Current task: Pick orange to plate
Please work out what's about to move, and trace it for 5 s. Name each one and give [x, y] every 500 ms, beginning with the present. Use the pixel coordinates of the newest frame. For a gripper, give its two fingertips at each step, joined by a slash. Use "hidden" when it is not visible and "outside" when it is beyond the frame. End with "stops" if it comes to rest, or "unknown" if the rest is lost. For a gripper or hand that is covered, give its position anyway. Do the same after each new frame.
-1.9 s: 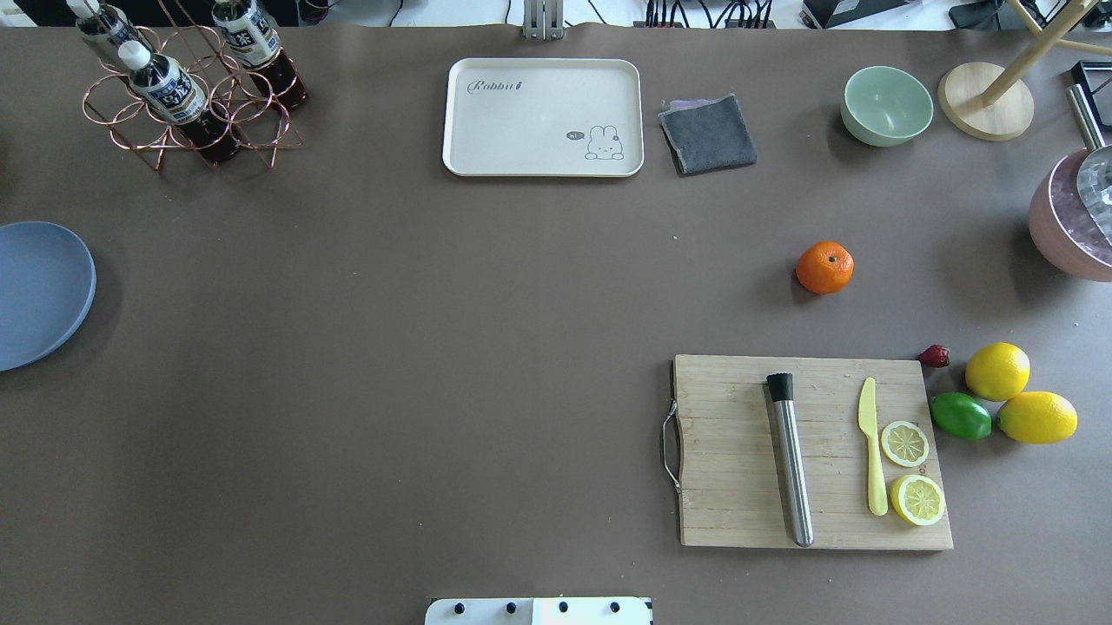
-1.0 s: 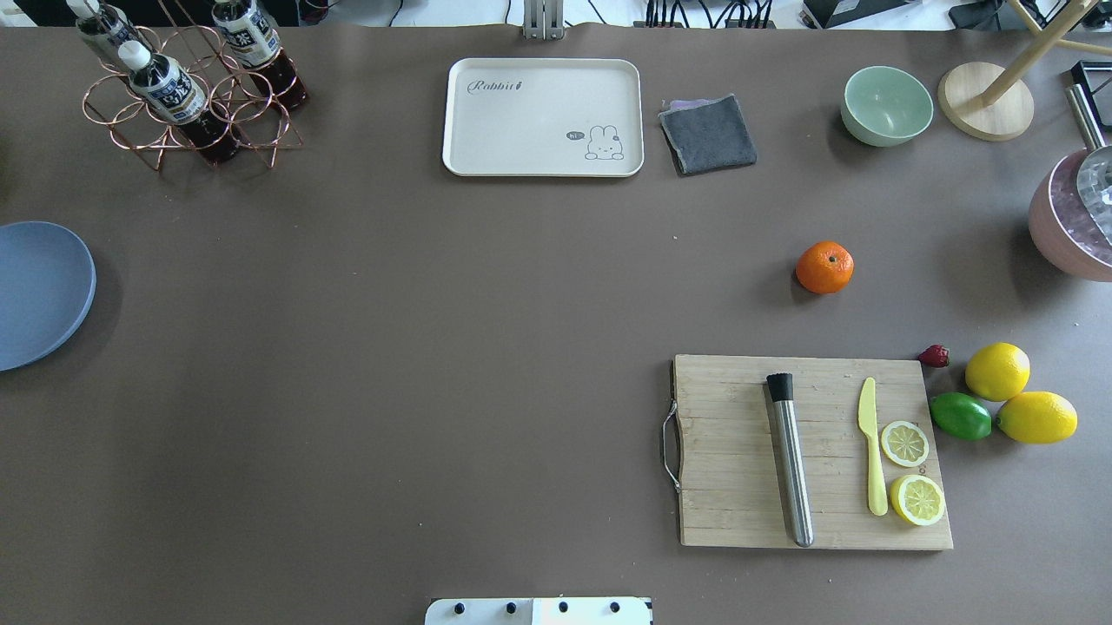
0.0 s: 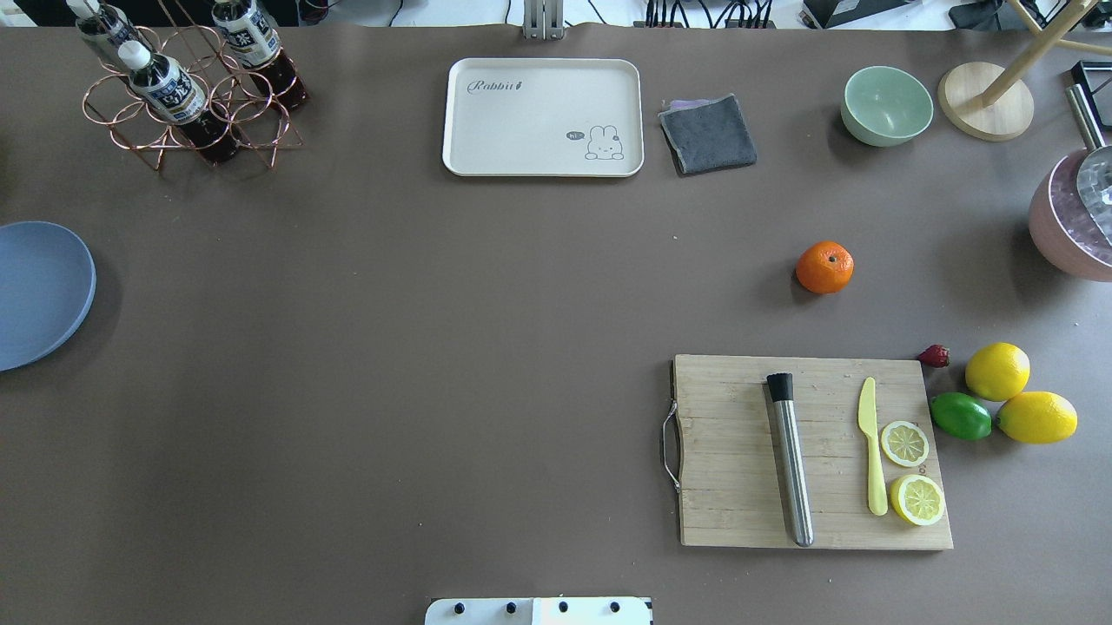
blue plate: [10, 297] [10, 297] [10, 297] [10, 297] [10, 297] [13, 301] [137, 259] [336, 268] [462, 305] [531, 344] [538, 350]
orange: [825, 267] [825, 267] [825, 267] [825, 267] [825, 267] [825, 267] [825, 267] [825, 267] [825, 267] [825, 267] [772, 265]
robot's left gripper: outside outside outside outside outside outside [77, 241]/[80, 241] [284, 266]/[287, 266] [415, 320]/[418, 319] [455, 347]/[458, 347] [470, 357]/[473, 357]
robot's right gripper: outside outside outside [1070, 266]/outside [1045, 263]/[1099, 257] [1037, 257]/[1091, 251] [965, 250]/[1021, 245] [874, 238]/[930, 233] [814, 256]/[871, 248] [800, 276]/[857, 266] [796, 278]/[850, 269]

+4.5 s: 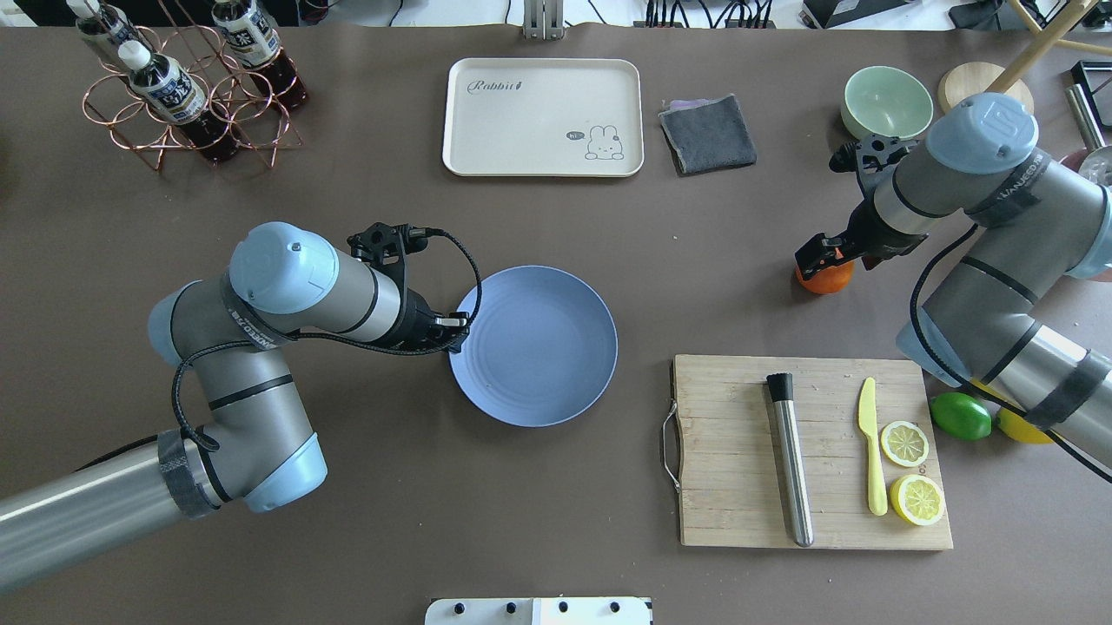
orange: [825, 267] [770, 265] [715, 262] [663, 269] [623, 302] [583, 335] [553, 359] stops
robot's left gripper: [456, 348]/[458, 347] [470, 357]/[473, 357] [437, 340]/[468, 337] [313, 311]/[369, 311] [255, 302]/[310, 307] [254, 301]/[309, 306] [255, 297]/[311, 302] [161, 262]/[217, 266] [10, 261]/[64, 272] outside outside
robot's right gripper: [800, 276]/[857, 266] [796, 278]/[850, 269] [751, 255]/[796, 251] [610, 276]/[658, 281] [518, 336]/[569, 341] [522, 358]/[572, 362] [516, 357]/[580, 361] [629, 300]/[693, 308] [868, 263]/[928, 257] [1054, 278]/[1109, 260] [1097, 284]/outside

